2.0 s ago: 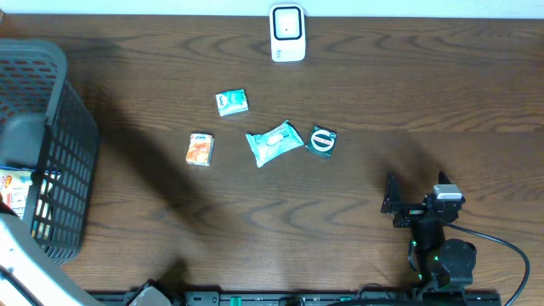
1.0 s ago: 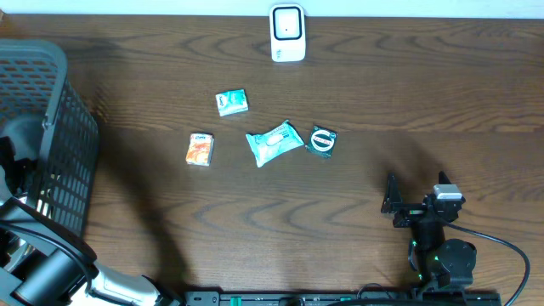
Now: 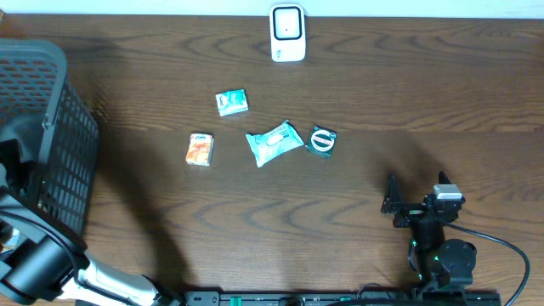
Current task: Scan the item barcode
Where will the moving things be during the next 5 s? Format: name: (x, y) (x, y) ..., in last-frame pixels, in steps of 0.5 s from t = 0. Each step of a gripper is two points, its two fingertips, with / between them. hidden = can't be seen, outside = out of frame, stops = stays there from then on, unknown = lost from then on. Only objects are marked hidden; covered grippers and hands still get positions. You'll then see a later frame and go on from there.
yellow snack bag: hidden (2, 177) (125, 162) (225, 149) (229, 149) (233, 148) stops
robot's left gripper: (26, 192)/(29, 192) outside (115, 80)/(118, 80) (235, 121)/(238, 122) (218, 127)/(256, 134) (215, 134)/(253, 142) (218, 134)/(257, 142) (158, 86)/(210, 80) (132, 130)/(179, 115) (169, 128)/(211, 122) (175, 126)/(217, 124)
robot's right gripper: (391, 174)/(436, 173) (391, 174)/(436, 173) (391, 174)/(436, 173) (391, 174)/(436, 173) (391, 174)/(436, 173) (391, 174)/(436, 173) (391, 174)/(436, 173) (391, 174)/(436, 173) (391, 174)/(436, 173) (389, 172)/(435, 169) (367, 176)/(410, 159)

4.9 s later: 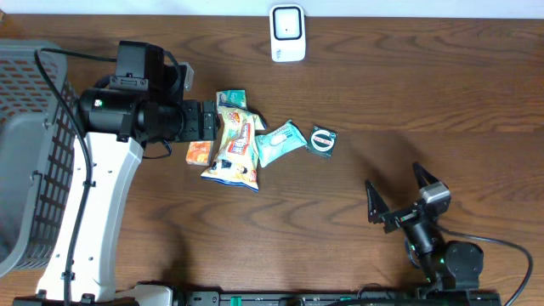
dark green box with white circle: (321, 141) (321, 141) (321, 141) (321, 141) (320, 141) (320, 142) hidden hidden (337, 134) (336, 133) (336, 129)
robot's right gripper: (367, 180)/(410, 164) (354, 146)/(389, 132) (329, 136)/(352, 133) (328, 144)/(342, 151) (327, 145)/(327, 145) (320, 140)/(334, 142) (290, 149)/(297, 150) (319, 147)/(329, 149) (309, 128)/(340, 116) (329, 144)/(352, 123) (334, 144)/(350, 131)

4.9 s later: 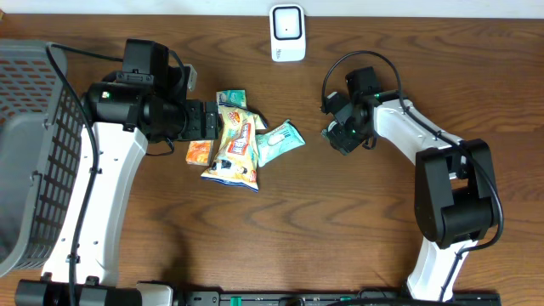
dark green box with white circle: (336, 133) (338, 114) (339, 96) (339, 94) (333, 109) (326, 124) (321, 136) stops
robot's right gripper: (334, 145)/(350, 131) (323, 143)/(333, 139) (336, 108)/(337, 112) (339, 111)/(340, 114) (315, 146)/(321, 149) (327, 148)/(337, 156) (347, 143)/(363, 153) (322, 132)/(343, 131) (312, 132)/(330, 130) (317, 137)/(331, 135) (326, 123)/(329, 123)

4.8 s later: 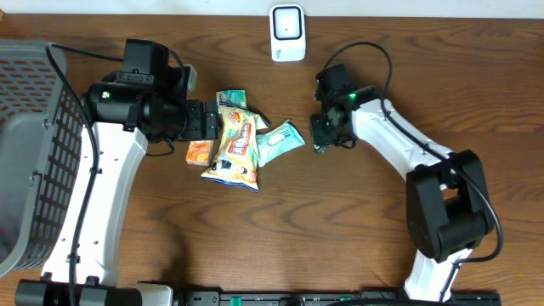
dark green box with white circle: (321, 139) (329, 129) (336, 119) (334, 128) (329, 149) (332, 152) (336, 151) (347, 149) stops
robot's right gripper: (320, 136)/(324, 136) (331, 132)/(332, 131) (342, 108)/(342, 108) (331, 137)/(333, 137) (330, 153)/(340, 155) (338, 148)/(350, 149) (358, 153)/(372, 153) (361, 151)/(375, 152) (365, 140)/(378, 144) (359, 137)/(372, 142) (345, 144)/(360, 148)

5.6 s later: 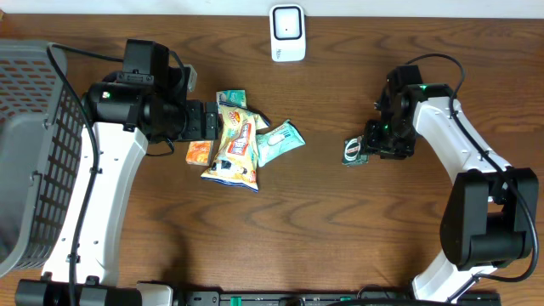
dark green box with white circle: (354, 150) (355, 152) (355, 154) (344, 164) (314, 175) (308, 178) (308, 178) (320, 183) (328, 186) stops
robot's right gripper: (362, 152)/(379, 155) (367, 153)/(384, 156) (367, 139)/(374, 141) (367, 160)/(368, 160) (325, 178)/(325, 178) (299, 164)/(299, 164) (286, 174)/(286, 174) (311, 167)/(311, 167) (340, 175)/(342, 175) (309, 170)/(331, 164) (313, 178)/(338, 172)

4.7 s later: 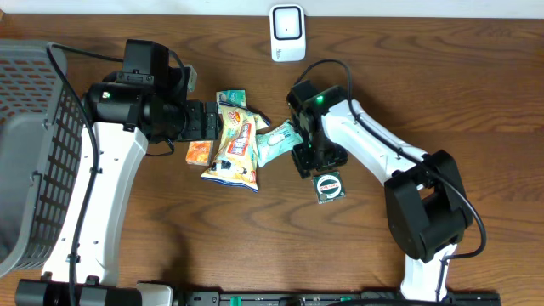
dark green box with white circle: (329, 187) (329, 187) (330, 187) (338, 187) (346, 188) (348, 196) (348, 196) (347, 196) (345, 196) (343, 196) (331, 191)
robot's right gripper: (305, 176)/(328, 169) (313, 176)/(333, 171) (314, 187)/(339, 178) (327, 186)/(349, 184) (316, 158)/(333, 161) (328, 154)/(350, 158) (336, 179)/(354, 174) (343, 180)/(359, 174) (342, 191)/(358, 188) (333, 189)/(352, 185) (325, 184)/(344, 183)

